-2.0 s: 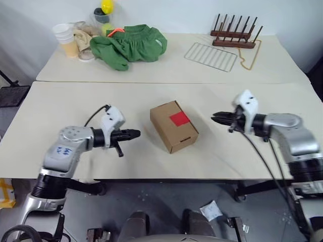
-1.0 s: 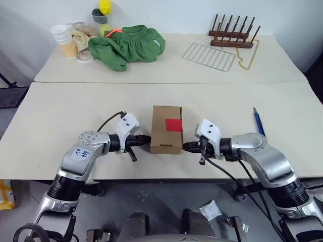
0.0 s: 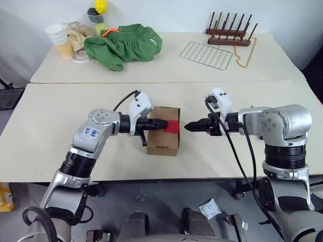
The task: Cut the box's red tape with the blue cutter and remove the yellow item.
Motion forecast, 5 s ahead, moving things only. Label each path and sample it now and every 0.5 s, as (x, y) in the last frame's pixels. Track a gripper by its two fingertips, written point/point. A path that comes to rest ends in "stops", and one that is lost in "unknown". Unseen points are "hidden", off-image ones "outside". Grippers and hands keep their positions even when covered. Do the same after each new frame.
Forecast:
cardboard box with red tape: (164, 131) (164, 131) (164, 131) (165, 131) (165, 133) (166, 134) (168, 136) (170, 136) stops
left gripper: (168, 125)/(168, 123) (168, 125)/(168, 123) (168, 125)/(168, 123) (168, 126)/(168, 124) (168, 128)/(168, 126) (167, 130)/(167, 128) (167, 132)/(167, 130) stops
right gripper: (184, 127)/(185, 126) (182, 126)/(183, 124) (180, 125)/(180, 123) (180, 125)/(180, 123) (180, 127)/(180, 125) (181, 129)/(181, 127) (185, 132)/(185, 130) (193, 136)/(193, 134) (197, 136)/(199, 134) (193, 132)/(200, 124) (191, 137)/(199, 128)

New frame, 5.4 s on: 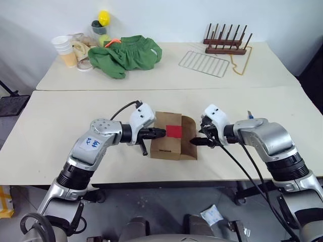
cardboard box with red tape: (172, 136) (172, 136) (172, 136) (171, 136) (171, 136) (170, 136) (179, 135) (201, 130) (224, 124) stops
left gripper: (166, 134)/(166, 132) (166, 134)/(166, 132) (166, 134)/(166, 132) (165, 134)/(165, 132) (165, 134)/(165, 132) (164, 134)/(164, 132) (172, 135)/(172, 133) (187, 134)/(187, 132) (202, 133)/(201, 131) (209, 134)/(208, 132) (218, 135)/(218, 133)
right gripper: (190, 141)/(198, 131) (188, 141)/(195, 134) (185, 139)/(189, 138) (184, 139)/(186, 140) (184, 143)/(187, 144) (180, 143)/(183, 144) (190, 140)/(192, 141) (212, 130)/(214, 130) (235, 120)/(237, 119) (237, 118)/(239, 116) (236, 118)/(238, 116)

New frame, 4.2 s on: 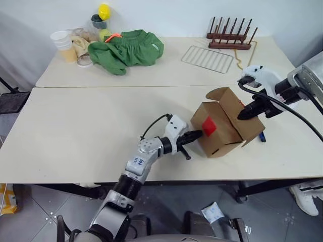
cardboard box with red tape: (226, 124) (225, 125) (224, 127) (224, 128) (225, 128) (226, 128) (221, 129) (208, 131) (209, 129) stops
yellow plush toy: hidden hidden hidden (215, 130) (216, 130) (216, 129) (210, 129) (187, 133) (184, 135) stops
left gripper: (203, 134)/(202, 132) (212, 134)/(212, 132) (222, 135)/(222, 133) (227, 147)/(227, 145) (219, 145)/(219, 143) (210, 145)/(210, 143) (202, 143)/(202, 141) (178, 148)/(178, 146) (168, 146)/(161, 136) (105, 154)/(95, 137) (107, 148)/(100, 127)
right gripper: (237, 118)/(239, 116) (236, 118)/(238, 116) (235, 118)/(237, 116) (235, 117)/(237, 116) (240, 118)/(242, 116) (248, 122)/(250, 120) (243, 124)/(245, 122) (231, 124)/(233, 122) (222, 126)/(226, 124) (246, 104)/(257, 83) (246, 138)/(255, 109)

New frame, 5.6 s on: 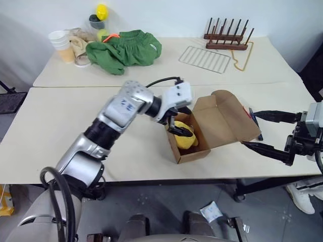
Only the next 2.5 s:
cardboard box with red tape: (208, 128) (213, 126) (226, 116) (214, 112) (218, 114) (213, 113)
yellow plush toy: (183, 135) (191, 132) (216, 110) (141, 79) (95, 119) (99, 124)
left gripper: (193, 135)/(192, 112) (192, 139)/(195, 122) (216, 107)/(213, 100) (136, 81)/(133, 77) (92, 121)/(86, 115) (85, 132)/(67, 119)
right gripper: (240, 142)/(251, 114) (238, 145)/(249, 118) (240, 138)/(253, 112) (212, 130)/(225, 101) (193, 140)/(201, 112) (195, 142)/(202, 115)

